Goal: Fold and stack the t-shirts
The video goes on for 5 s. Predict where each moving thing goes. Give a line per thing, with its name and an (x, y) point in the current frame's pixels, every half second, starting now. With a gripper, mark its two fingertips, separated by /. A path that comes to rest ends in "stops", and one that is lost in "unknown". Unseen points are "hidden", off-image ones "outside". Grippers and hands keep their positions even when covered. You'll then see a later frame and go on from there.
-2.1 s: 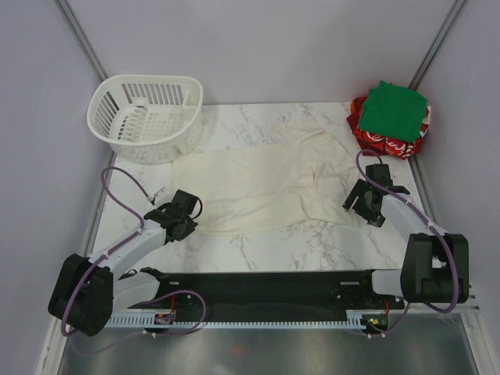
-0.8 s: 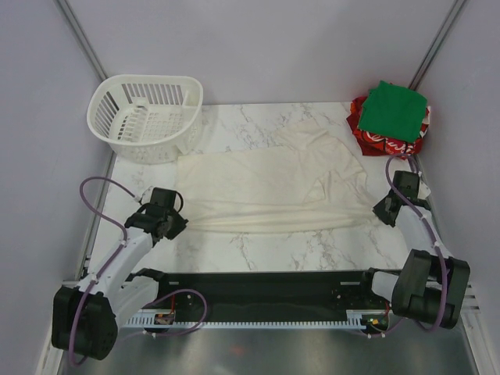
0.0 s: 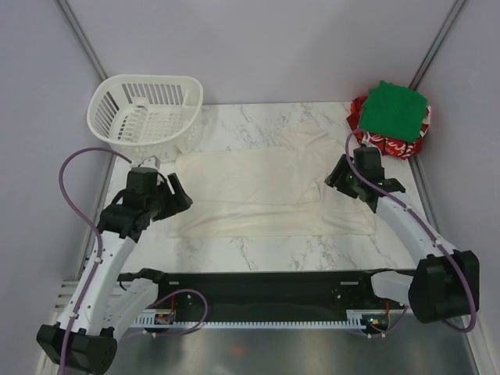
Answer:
robot's left gripper: (172, 208)/(191, 201) (164, 206)/(183, 201) (163, 207)/(182, 201) (163, 206)/(181, 201) (162, 207)/(181, 201) (162, 207)/(181, 201) (162, 207)/(181, 202) (162, 208)/(181, 202) (163, 208)/(182, 202) (173, 193)/(191, 189) (186, 168)/(203, 164)
robot's right gripper: (327, 180)/(340, 187) (311, 194)/(318, 197) (312, 193)/(322, 196) (312, 194)/(322, 198) (314, 196)/(317, 197) (289, 171)/(302, 174) (296, 107)/(314, 110) (305, 123)/(323, 125) (311, 121)/(312, 121) (311, 118)/(311, 118) (348, 102)/(348, 102)

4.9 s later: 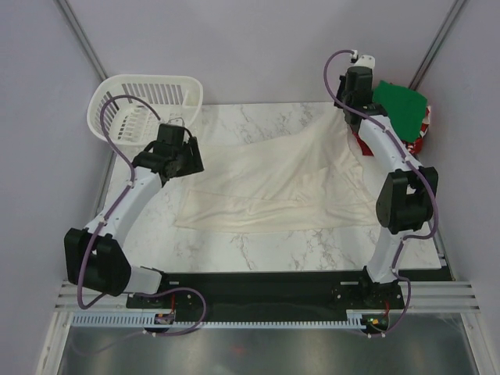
cream t-shirt: (281, 180) (282, 186) (285, 187) (285, 186) (285, 186) (283, 178) (281, 172) (281, 177) (280, 188) (280, 192) (280, 193)
robot's left gripper: (184, 170)/(202, 167) (204, 152)/(219, 151) (211, 143)/(225, 143) (215, 137)/(227, 137) (224, 138)/(224, 138) (214, 135)/(214, 135) (197, 122)/(197, 122) (188, 136)/(188, 136) (185, 148)/(185, 148) (184, 161)/(184, 161) (171, 182)/(191, 181)
robot's right gripper: (344, 96)/(344, 96) (362, 122)/(362, 122) (374, 128)/(374, 128) (373, 128)/(373, 128) (369, 130)/(369, 130) (347, 111)/(347, 111) (336, 103)/(336, 103) (339, 125)/(339, 125) (342, 161)/(342, 161) (351, 182)/(351, 182) (343, 197)/(366, 206)

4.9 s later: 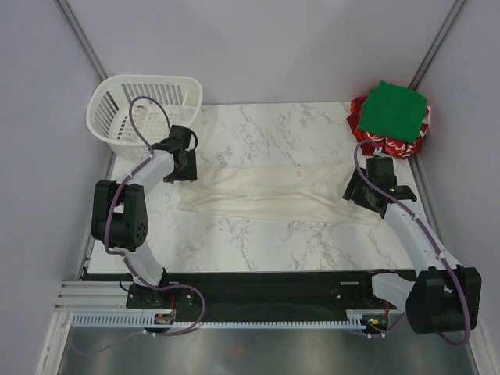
cream t-shirt: (280, 193) (279, 193) (273, 189) (267, 179) (276, 191) (276, 191) (276, 191) (275, 191) (273, 193) (272, 195) (273, 183)
robot's left gripper: (174, 181)/(189, 180) (180, 177)/(198, 176) (195, 188)/(209, 188) (224, 223)/(239, 224) (250, 240)/(271, 243) (219, 248)/(236, 251) (225, 255)/(238, 257) (236, 260)/(236, 260) (235, 263)/(235, 263) (234, 273)/(234, 273) (246, 244)/(246, 244)
robot's right gripper: (346, 195)/(363, 202) (337, 204)/(360, 216) (328, 190)/(350, 201) (301, 124)/(319, 133) (295, 118)/(316, 121) (316, 172)/(340, 179) (295, 238)/(313, 242) (282, 263)/(293, 264) (290, 266)/(290, 266) (295, 269)/(295, 269) (287, 246)/(287, 246)

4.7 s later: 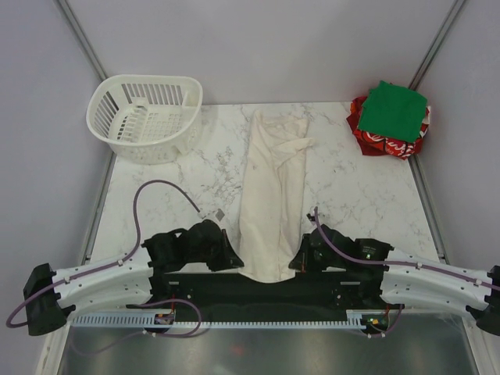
cream t-shirt: (273, 195) (274, 172) (274, 169) (275, 168) (275, 167) (275, 166) (275, 166) (276, 167) (273, 177) (276, 180) (274, 183)
robot's left gripper: (242, 264)/(242, 264) (241, 228)/(241, 228) (244, 189)/(244, 189) (250, 174)/(250, 174) (250, 165)/(250, 165) (238, 144)/(259, 142) (240, 174)/(258, 175) (245, 208)/(264, 206) (237, 236)/(256, 232) (237, 236)/(257, 234) (260, 232)/(266, 231)
robot's right gripper: (290, 266)/(290, 266) (293, 216)/(293, 216) (299, 198)/(299, 198) (301, 186)/(301, 186) (299, 178)/(299, 178) (297, 139)/(317, 143) (288, 172)/(288, 172) (288, 210)/(288, 210) (296, 215)/(307, 215) (305, 204)/(328, 204) (304, 216)/(327, 217)

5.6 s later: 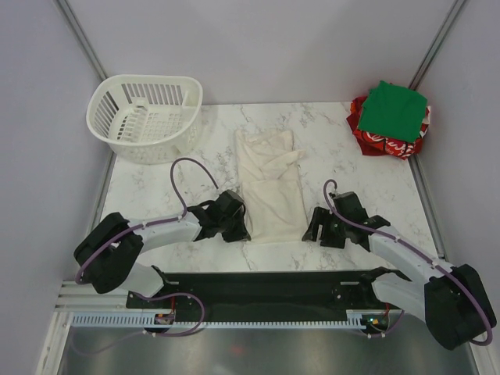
cream t-shirt: (271, 187) (270, 189) (269, 197) (267, 194) (264, 193) (262, 189) (262, 186) stops
robot's left gripper: (249, 238)/(249, 238) (246, 241)/(246, 241) (247, 250)/(247, 250) (243, 246)/(243, 246) (233, 191)/(233, 191) (237, 164)/(237, 164) (232, 152)/(245, 149) (232, 138)/(241, 135) (245, 161)/(253, 160) (238, 164)/(246, 163) (233, 148)/(246, 147)
robot's right gripper: (302, 239)/(319, 244) (302, 240)/(305, 240) (306, 242)/(306, 242) (309, 230)/(309, 230) (297, 178)/(297, 178) (295, 157)/(295, 157) (285, 146)/(298, 151) (287, 156)/(288, 157) (285, 200)/(285, 200) (293, 219)/(293, 219) (287, 162)/(288, 162)

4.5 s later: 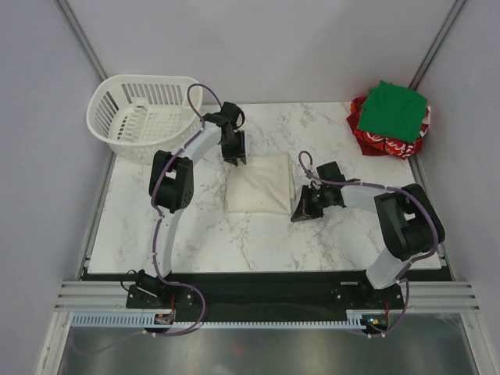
cream t-shirt: (260, 184) (260, 184) (259, 187) (258, 190) (253, 193) (252, 194) (252, 193) (279, 168) (316, 129) (374, 105) (382, 106)
robot's left gripper: (238, 164)/(245, 163) (233, 146)/(246, 145) (233, 205)/(242, 204) (229, 215)/(240, 215) (225, 190)/(243, 190) (178, 204)/(205, 205) (169, 206)/(197, 206) (173, 212)/(198, 210) (174, 212)/(199, 210) stops
robot's right gripper: (292, 219)/(292, 219) (289, 165)/(290, 165) (286, 157)/(286, 157) (288, 152)/(295, 155) (285, 168)/(299, 175) (270, 171)/(276, 174) (271, 174)/(271, 174) (288, 130)/(288, 130) (316, 114)/(316, 114) (416, 78)/(416, 78) (406, 104)/(412, 112)

